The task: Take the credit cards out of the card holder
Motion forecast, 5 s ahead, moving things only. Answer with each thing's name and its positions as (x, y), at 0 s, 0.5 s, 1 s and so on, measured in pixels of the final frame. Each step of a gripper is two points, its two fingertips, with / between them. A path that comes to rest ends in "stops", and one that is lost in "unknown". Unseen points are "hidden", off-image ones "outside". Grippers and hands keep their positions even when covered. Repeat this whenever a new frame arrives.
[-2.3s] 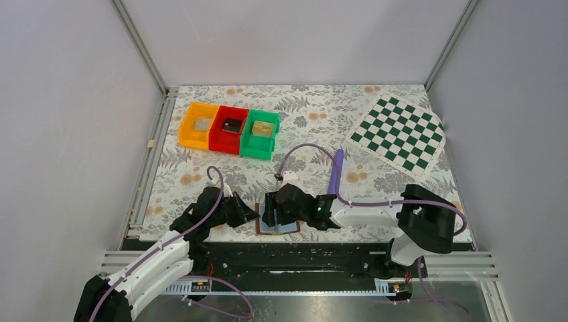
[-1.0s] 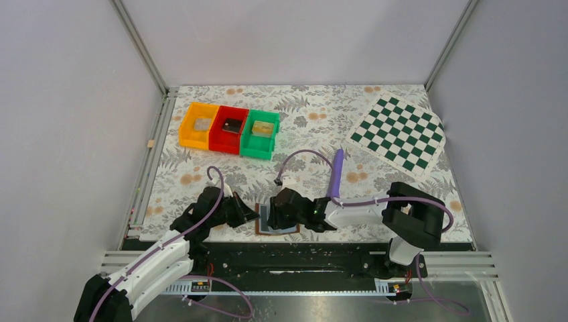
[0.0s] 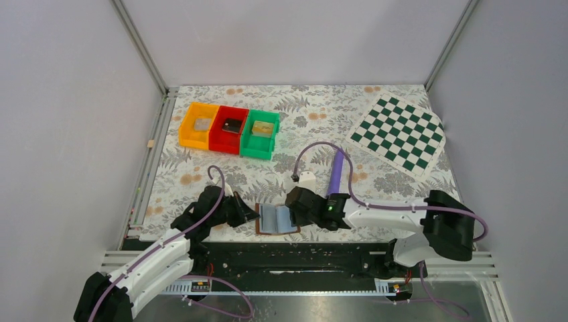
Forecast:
robot's right gripper: (291, 217)/(302, 214) (263, 210)/(278, 207) (259, 212)/(271, 209) (263, 213)/(272, 211) (274, 214)/(282, 212) (276, 214)/(283, 213) (277, 214)/(285, 213) (279, 214)/(287, 213) (280, 214)/(289, 213) (274, 215)/(283, 213) (268, 217)/(278, 215)

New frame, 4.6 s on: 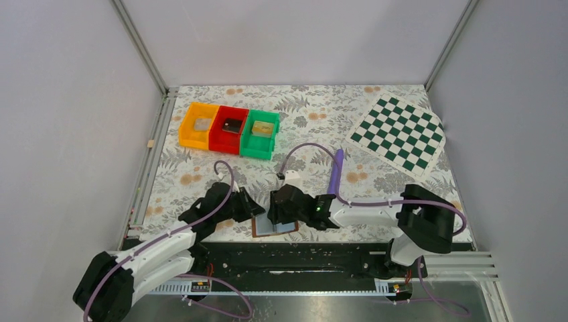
robot's left gripper: (262, 210)/(264, 209) (253, 213)/(255, 212) (256, 212)/(258, 211) (256, 211)/(261, 209) (258, 209)/(264, 207) (264, 211)/(268, 209) (267, 214)/(271, 212) (274, 215)/(278, 214) (286, 216)/(289, 215) (287, 210)/(292, 209) (266, 208)/(270, 207)
robot's right gripper: (269, 215)/(278, 213) (270, 216)/(277, 215) (274, 216)/(274, 216) (274, 215)/(274, 215) (274, 215)/(274, 215) (274, 215)/(274, 215) (276, 216)/(279, 216) (283, 214)/(291, 213) (293, 209)/(299, 208) (280, 222)/(283, 221) (272, 220)/(277, 219)

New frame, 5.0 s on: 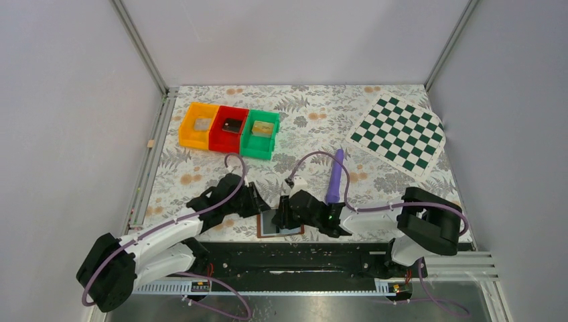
black credit card: (271, 222) (271, 221) (272, 221) (273, 221) (278, 219) (288, 216) (290, 216) (289, 221) (287, 220) (285, 212) (283, 205)
robot's left gripper: (266, 208)/(269, 207) (262, 218)/(265, 218) (265, 219)/(265, 218) (265, 219)/(265, 219) (264, 219)/(265, 219) (264, 218)/(265, 218) (263, 209)/(270, 207) (275, 204)/(282, 207) (284, 212)/(285, 213) (279, 202)/(279, 202) (272, 197)/(272, 197)
robot's right gripper: (273, 220)/(277, 219) (274, 217)/(280, 216) (277, 216)/(281, 216) (278, 216)/(279, 216) (284, 214)/(284, 214) (293, 210)/(293, 210) (295, 209)/(295, 209) (292, 212)/(292, 212) (291, 217)/(291, 217) (289, 194)/(296, 187) (291, 206)/(298, 193)

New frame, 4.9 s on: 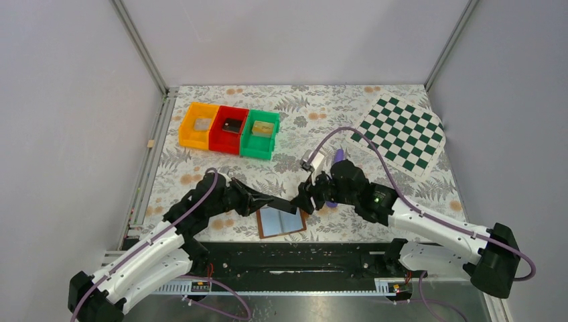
black credit card: (282, 205) (288, 205) (295, 204) (290, 200) (284, 196) (281, 198) (280, 203) (280, 205) (283, 212) (286, 219) (286, 209)
robot's left gripper: (272, 198)/(272, 197) (271, 195)/(271, 195) (270, 195)/(270, 195) (247, 191)/(253, 179) (249, 190)/(260, 188) (265, 189)/(271, 191) (270, 194)/(270, 194) (271, 196)/(271, 196) (277, 205)/(277, 205) (279, 206)/(279, 206) (272, 187)/(279, 190)
robot's right gripper: (291, 202)/(298, 190) (287, 222)/(291, 201) (289, 203)/(289, 203) (294, 187)/(294, 187) (293, 198)/(293, 198) (288, 200)/(288, 200) (288, 203)/(289, 202) (291, 203)/(295, 191) (283, 202)/(286, 192) (280, 212)/(280, 212) (280, 192)/(280, 192)

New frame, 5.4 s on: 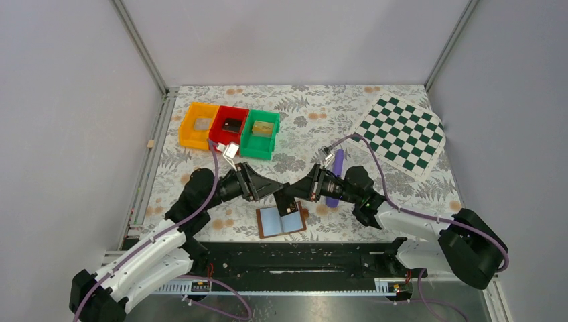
black credit card: (286, 200) (287, 188) (291, 178) (293, 170) (291, 171) (287, 179) (290, 191) (293, 195) (294, 187) (290, 176) (271, 158)
robot's left gripper: (276, 183)/(282, 184) (276, 187)/(282, 188) (284, 190)/(286, 189) (288, 183)/(289, 182) (289, 182)/(289, 182) (278, 190)/(278, 190) (281, 205)/(281, 205) (283, 205)/(283, 205) (283, 197)/(286, 197) (284, 184)/(286, 183) (283, 172)/(283, 172)
robot's right gripper: (284, 189)/(284, 189) (286, 177)/(286, 177) (296, 165)/(296, 165) (298, 163)/(298, 163) (298, 164)/(298, 164) (298, 167)/(299, 167) (296, 179)/(297, 178) (298, 187)/(298, 187) (297, 181)/(297, 181) (302, 173)/(302, 173) (303, 170)/(303, 173)

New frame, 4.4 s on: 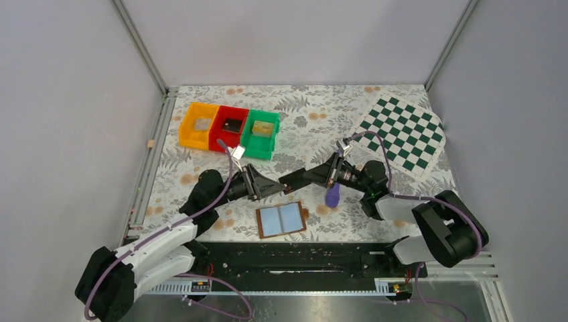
black credit card: (295, 181) (276, 163) (257, 145) (238, 133) (232, 126) stops
robot's left gripper: (282, 186)/(285, 185) (286, 180)/(286, 180) (250, 149)/(250, 148) (222, 131)/(222, 131) (218, 119)/(218, 119) (223, 119)/(223, 119) (227, 116)/(228, 115) (224, 109)/(231, 107) (218, 83)/(230, 79) (228, 133)/(248, 136) (219, 173)/(239, 179)
robot's right gripper: (301, 174)/(301, 174) (302, 171)/(302, 171) (302, 172)/(304, 178) (305, 185)/(309, 189) (304, 183)/(313, 187) (297, 175)/(306, 181) (295, 172)/(304, 179) (293, 167)/(302, 174) (302, 169)/(318, 172) (323, 165)/(343, 163) (330, 177)/(349, 175)

